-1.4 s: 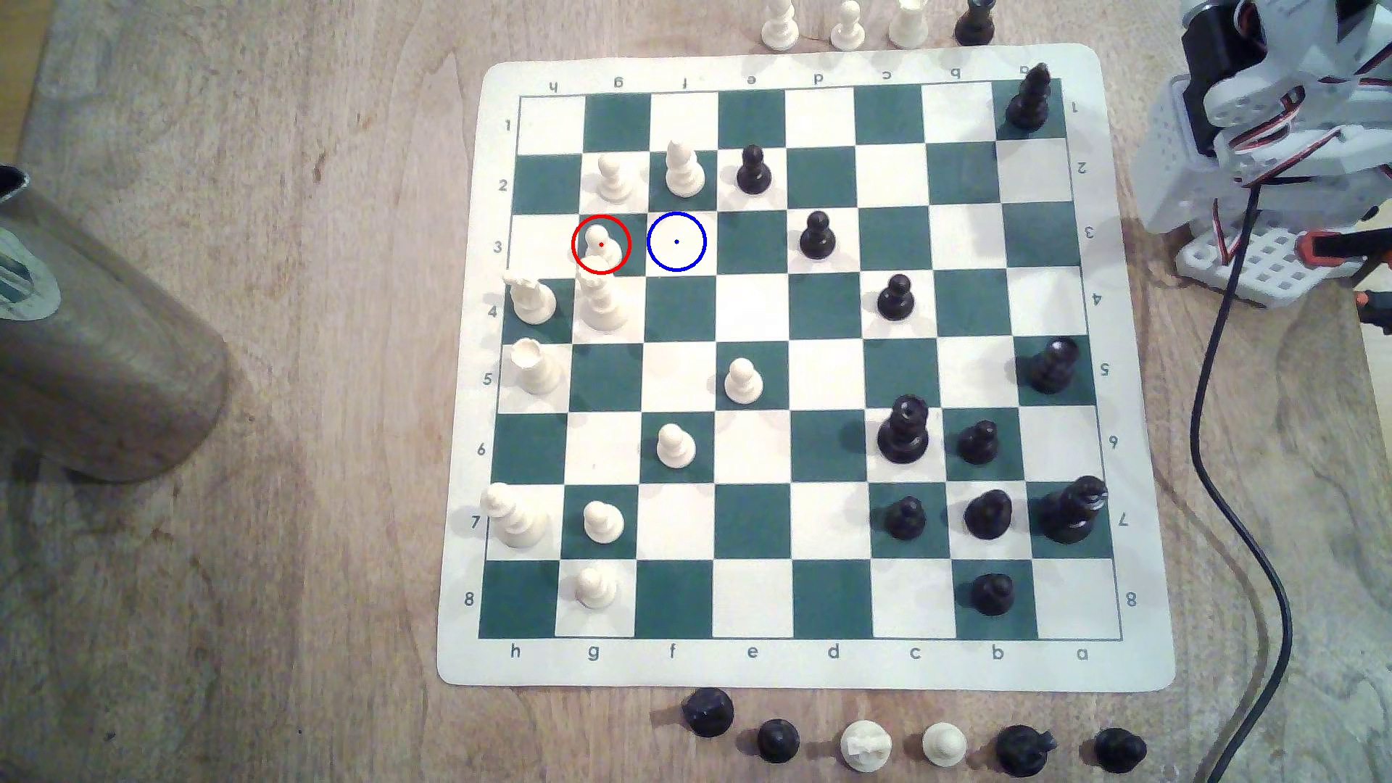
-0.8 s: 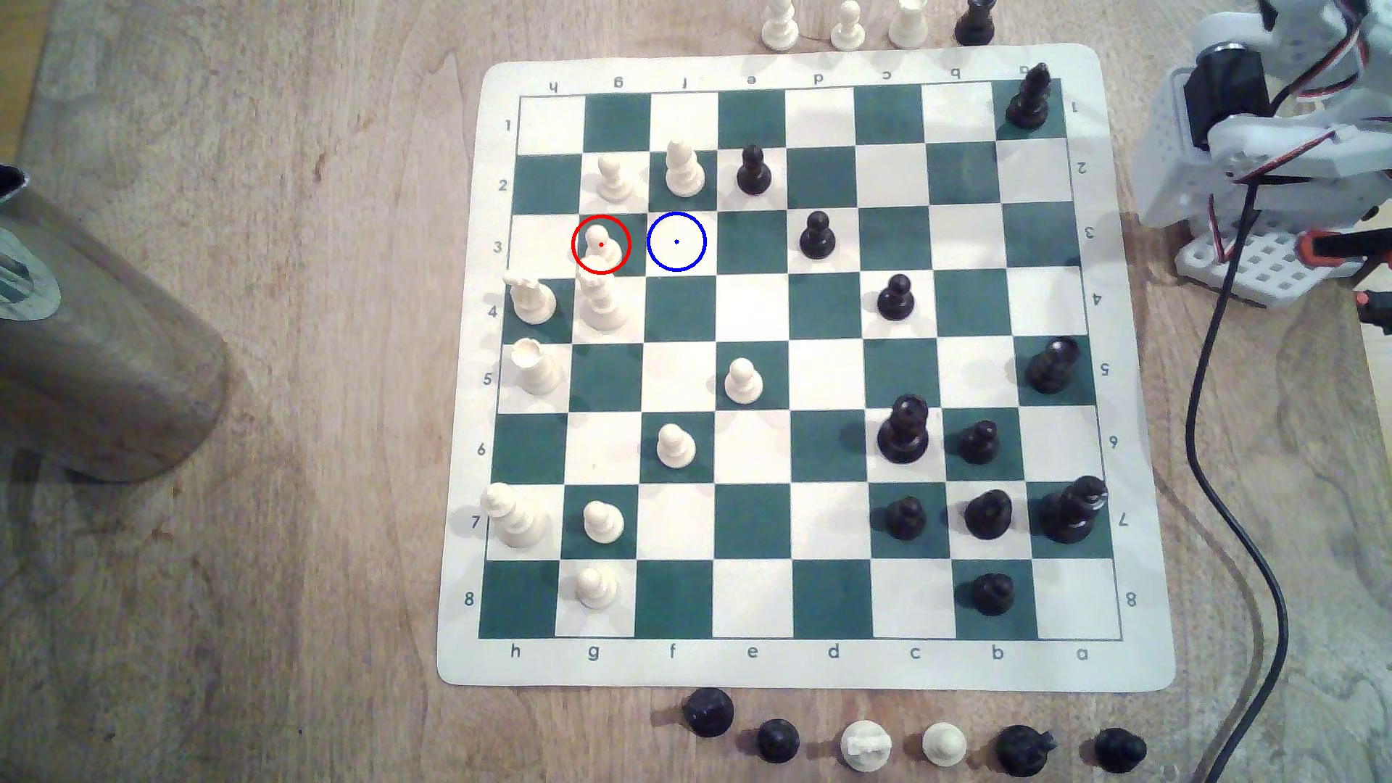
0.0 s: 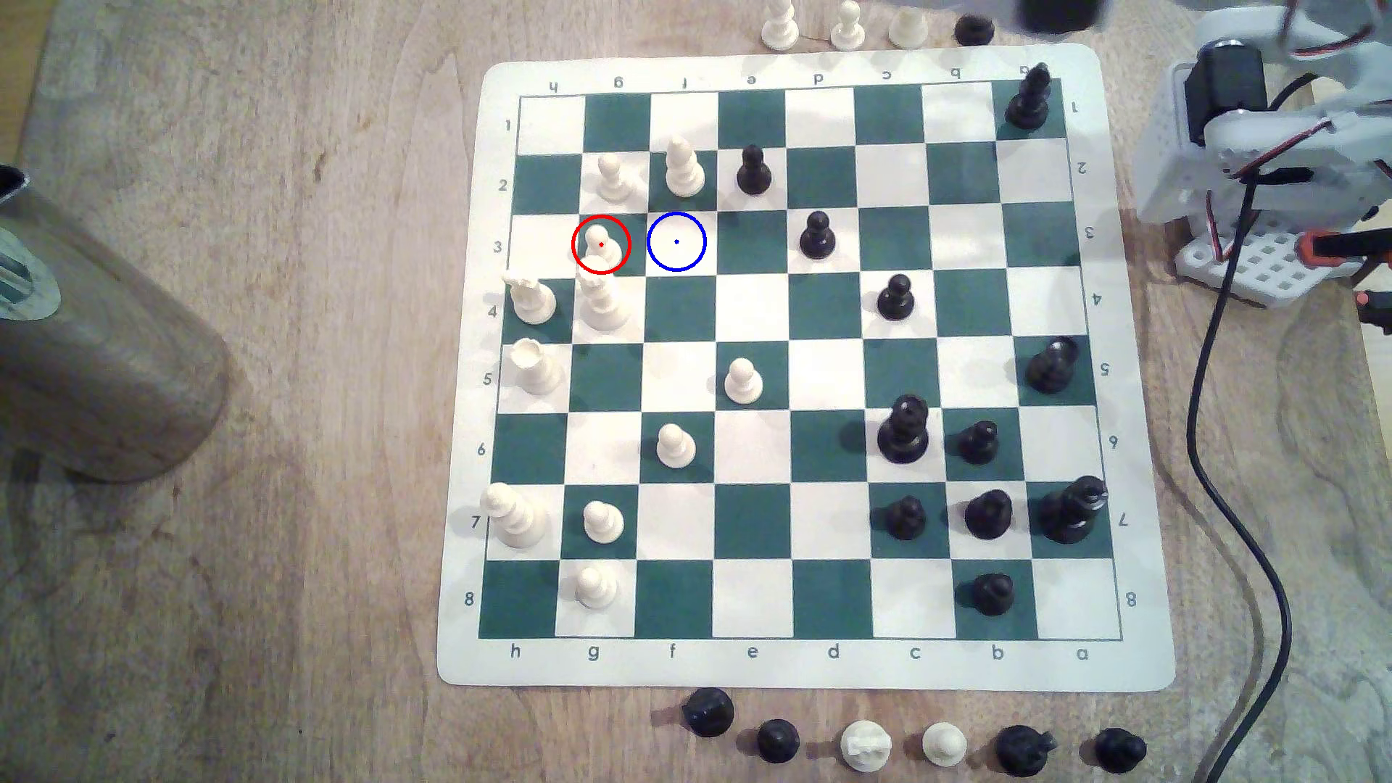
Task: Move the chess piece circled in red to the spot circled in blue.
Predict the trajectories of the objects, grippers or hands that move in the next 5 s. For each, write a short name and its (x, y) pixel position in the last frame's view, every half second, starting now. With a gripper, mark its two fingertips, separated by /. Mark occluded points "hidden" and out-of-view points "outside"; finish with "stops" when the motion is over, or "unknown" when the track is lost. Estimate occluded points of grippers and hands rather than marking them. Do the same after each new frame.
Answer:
white pawn: (600, 248) (600, 248) (600, 248) (600, 248) (600, 248) (600, 248) (600, 248) (600, 248) (600, 233) (585, 194) (626, 210)
gripper: outside (681, 70)/(680, 49) (585, 132)/(587, 114) (582, 171)/(584, 149) (561, 189)/(563, 167) (571, 234)/(573, 213) (579, 241)/(580, 216) (581, 244)/(583, 222) (582, 236)/(583, 223) (560, 197)/(562, 184) (617, 229)/(618, 216)

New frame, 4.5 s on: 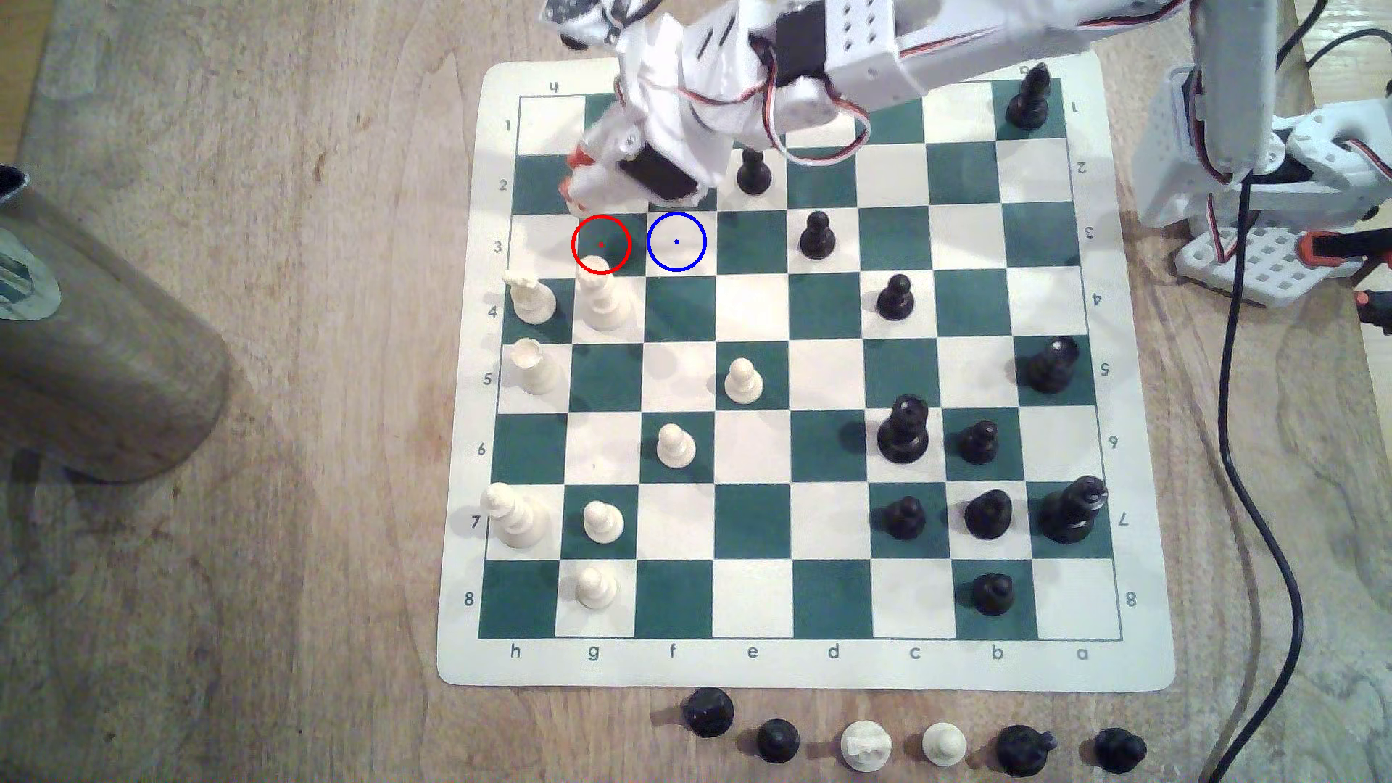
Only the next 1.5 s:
white pawn: (585, 194) (626, 210) (661, 228) (676, 241)
gripper: (560, 197)/(562, 184) (617, 229)/(618, 216) (629, 237)/(629, 224) (649, 246)/(649, 234)

